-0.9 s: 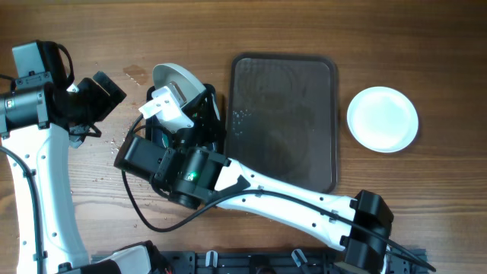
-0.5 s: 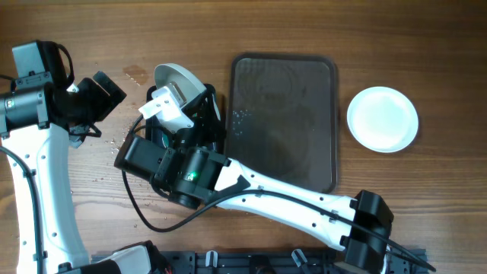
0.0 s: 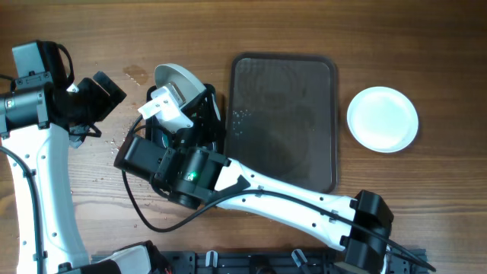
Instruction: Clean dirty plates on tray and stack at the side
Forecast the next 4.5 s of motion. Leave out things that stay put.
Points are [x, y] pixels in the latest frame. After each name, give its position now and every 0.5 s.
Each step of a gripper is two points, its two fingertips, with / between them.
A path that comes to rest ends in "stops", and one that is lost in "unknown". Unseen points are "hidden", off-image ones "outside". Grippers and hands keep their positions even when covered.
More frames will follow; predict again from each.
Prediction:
white plate: [187, 97] [222, 103] [403, 94] [383, 119] stops
robot's left gripper: [88, 125]/[119, 94] [88, 125]/[119, 94] [88, 125]/[119, 94] [88, 125]/[119, 94] [88, 125]/[119, 94] [88, 125]/[119, 94] [88, 125]/[119, 94] [103, 95]/[149, 84] [136, 144]/[172, 143] [141, 147]/[175, 145]
robot's right gripper: [207, 91]/[207, 91] [250, 81]/[250, 81] [443, 115]/[443, 115] [398, 116]/[411, 132] [324, 152]/[351, 149] [335, 154]/[376, 144] [332, 146]/[372, 135] stops

